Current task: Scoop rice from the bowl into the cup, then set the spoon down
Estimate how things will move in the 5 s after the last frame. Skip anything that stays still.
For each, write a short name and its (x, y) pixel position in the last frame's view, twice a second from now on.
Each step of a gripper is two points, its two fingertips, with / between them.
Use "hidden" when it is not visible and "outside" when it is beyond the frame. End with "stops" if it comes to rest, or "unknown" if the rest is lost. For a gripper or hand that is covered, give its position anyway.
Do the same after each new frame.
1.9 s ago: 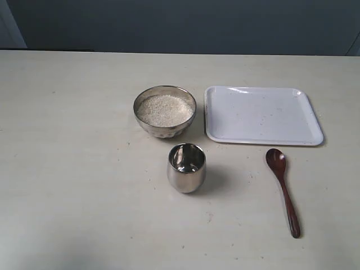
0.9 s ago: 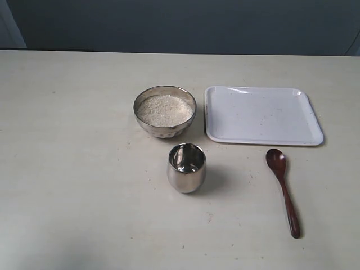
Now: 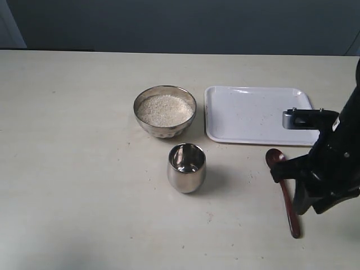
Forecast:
dark wooden spoon: (284, 190) (284, 190) (284, 190) (285, 128) (249, 83) (193, 74) (193, 81) (189, 93) (184, 105) (182, 107) (181, 110)
black robot gripper: (299, 213)/(318, 213) (285, 215)/(309, 216) (289, 223)/(299, 222) (294, 162)/(304, 161) (267, 104)/(272, 100) (220, 74)/(219, 69) (217, 82)/(217, 76) (213, 93)/(212, 88) (208, 105)/(207, 100) (207, 108)/(206, 103) (205, 110)/(204, 104)

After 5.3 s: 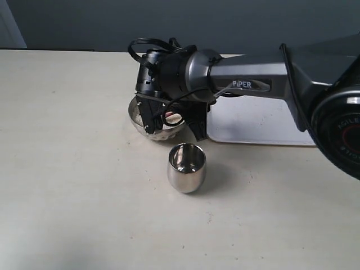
dark wooden spoon: (180, 111) (184, 111) (183, 111) (181, 111) (181, 111) (187, 114) (185, 110) (181, 109) (178, 107) (179, 106) (184, 107)
black robot gripper: (203, 111)/(202, 105) (210, 111)/(210, 106) (208, 111)/(208, 105) (206, 111)/(206, 106) (204, 113)/(204, 107) (210, 117)/(210, 111) (209, 114)/(209, 108) (206, 115)/(206, 108) (203, 114)/(204, 107) (204, 114)/(205, 108) (208, 115)/(210, 109)

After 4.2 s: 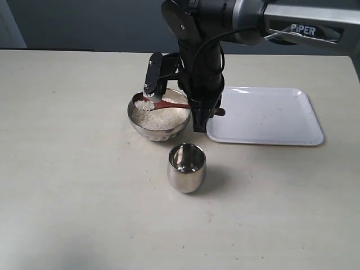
dark wooden spoon: (177, 106) (181, 106) (186, 107) (190, 107) (213, 129) (229, 154) (226, 148) (224, 143) (225, 138) (225, 139) (226, 144)
black robot gripper: (201, 113)/(202, 107) (206, 115)/(207, 108) (210, 116)/(211, 110) (214, 118)/(216, 111) (240, 140)/(242, 133) (258, 165)/(260, 159) (255, 154)/(255, 147) (252, 147)/(252, 140) (253, 143)/(253, 136) (254, 144)/(254, 136) (255, 148)/(255, 141)

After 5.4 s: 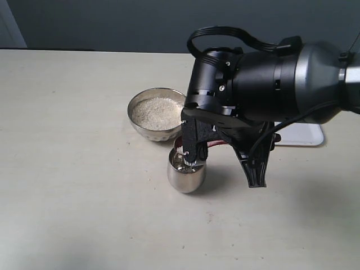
dark wooden spoon: (225, 142) (223, 140) (220, 139) (233, 141) (225, 137) (227, 136) (228, 134) (241, 123) (258, 110) (269, 106) (261, 123)
black robot gripper: (254, 145)/(254, 137) (251, 144)/(251, 136) (247, 143)/(247, 136) (259, 143)/(258, 136) (253, 139)/(253, 132) (255, 137)/(254, 130) (257, 134)/(256, 127) (266, 131)/(268, 125) (277, 127)/(283, 124) (284, 130)/(292, 128) (275, 144)/(285, 141)

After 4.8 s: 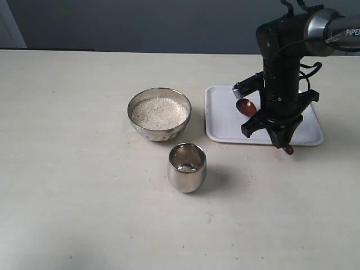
dark wooden spoon: (264, 125) (257, 119) (250, 113) (249, 116) stops
black robot gripper: (278, 147)/(287, 145) (270, 139)/(281, 135) (263, 132)/(275, 125) (273, 121)/(284, 115) outside outside outside outside outside outside outside

